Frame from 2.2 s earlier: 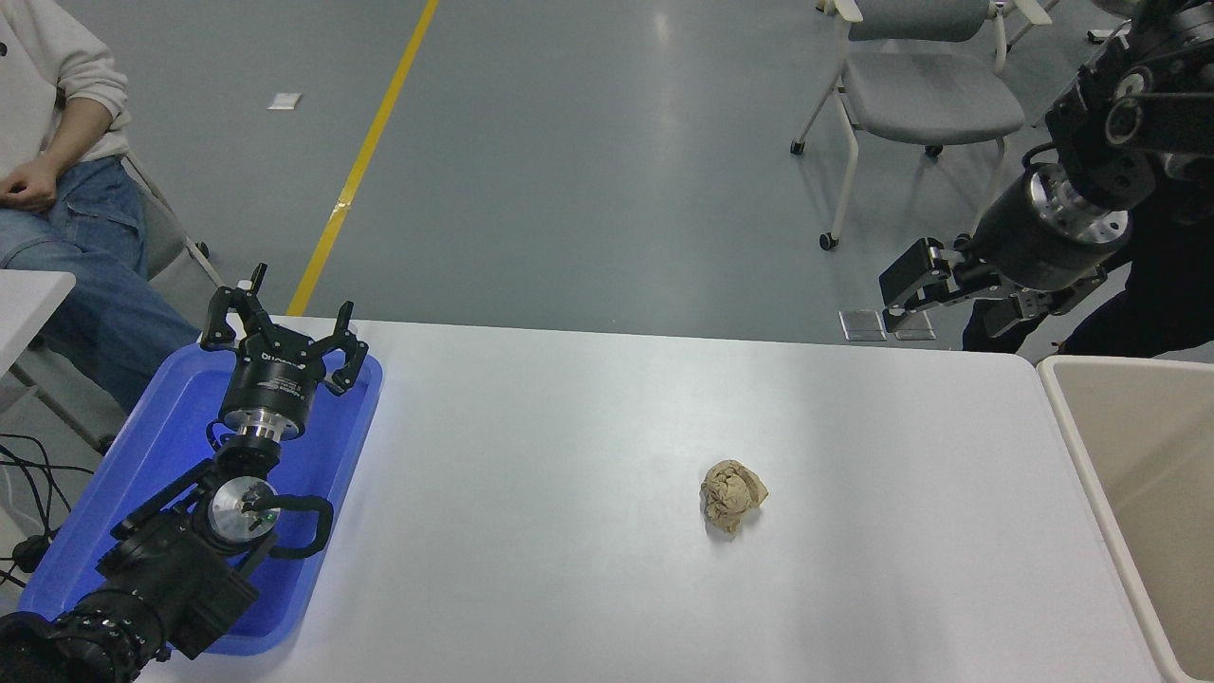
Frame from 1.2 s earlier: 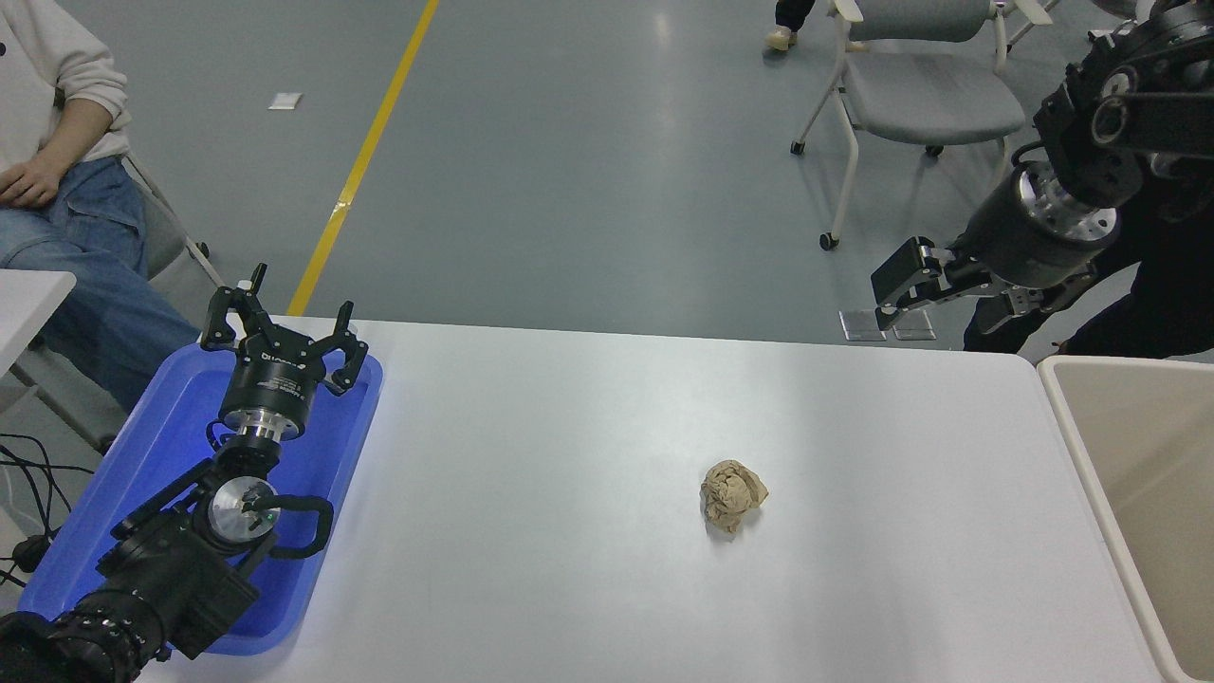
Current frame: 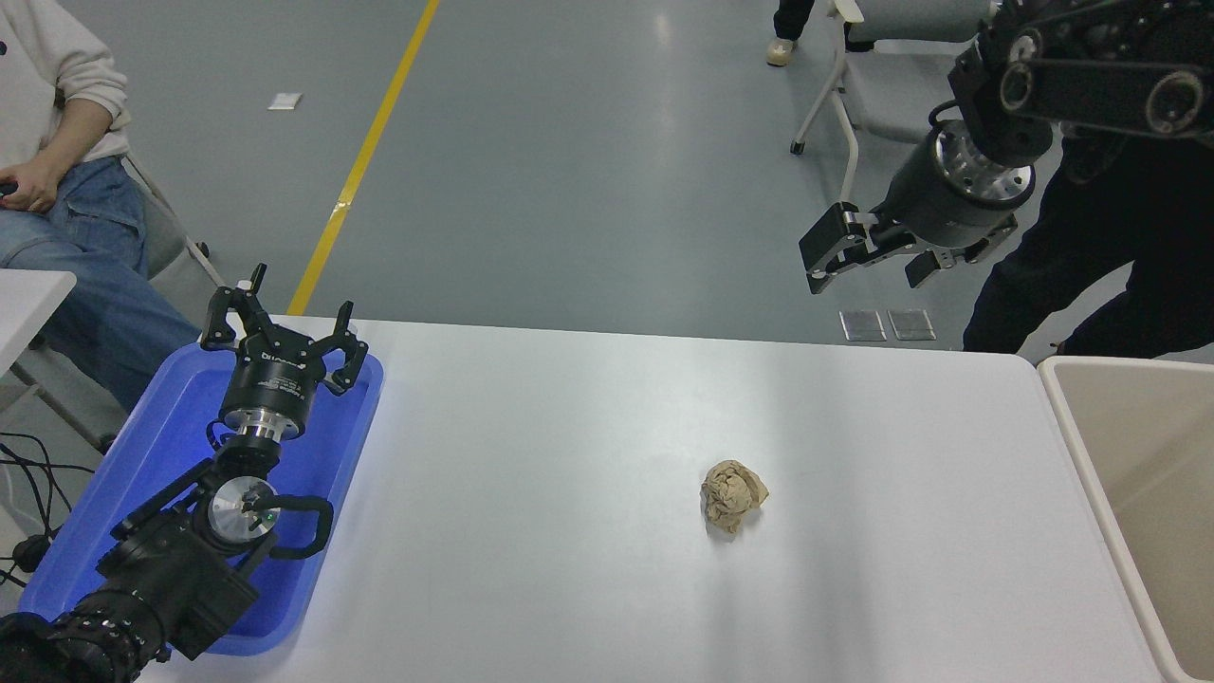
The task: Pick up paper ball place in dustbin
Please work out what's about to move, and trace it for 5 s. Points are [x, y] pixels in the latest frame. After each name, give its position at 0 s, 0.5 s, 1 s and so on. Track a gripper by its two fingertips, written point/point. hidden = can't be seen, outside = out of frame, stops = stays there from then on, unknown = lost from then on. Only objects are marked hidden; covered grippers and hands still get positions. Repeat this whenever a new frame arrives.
crumpled brown paper ball: [732, 495] [732, 495] [732, 495] [732, 495] [732, 495] [732, 495] [732, 495] [730, 496] [724, 486] [729, 427] [768, 315]
robot's right gripper: [816, 280]/[907, 276] [737, 303]/[823, 293] [689, 325]/[767, 314] [680, 341]/[753, 333] [704, 401]/[774, 398] [703, 450]/[771, 451] [693, 476]/[761, 480] [707, 482]/[757, 485] [731, 482]/[745, 481] [714, 430]/[714, 430] [777, 299]/[777, 299]

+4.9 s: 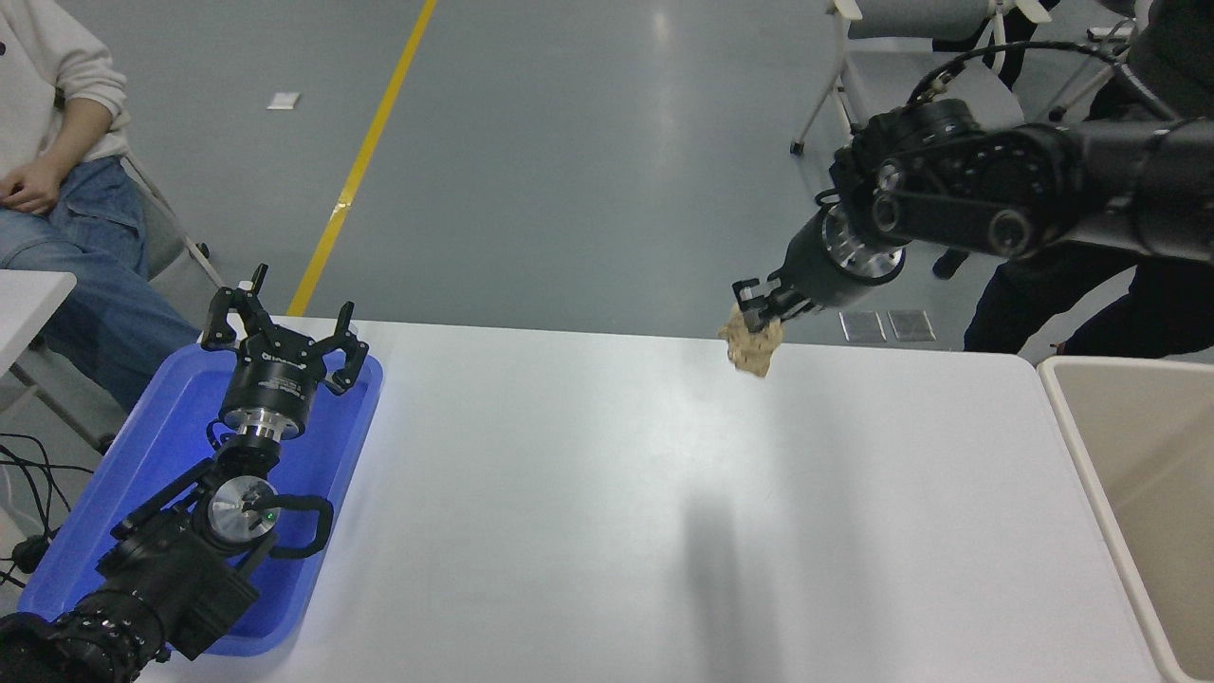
crumpled brown paper ball: [751, 340] [828, 234] [901, 200] [1093, 218] [1210, 260] hidden hidden hidden hidden hidden hidden
robot's right gripper: [757, 328]/[757, 328] [845, 201]/[845, 201] [888, 174]/[888, 174] [1111, 191]/[1111, 191] outside outside outside outside outside outside [1204, 102]/[1186, 191]

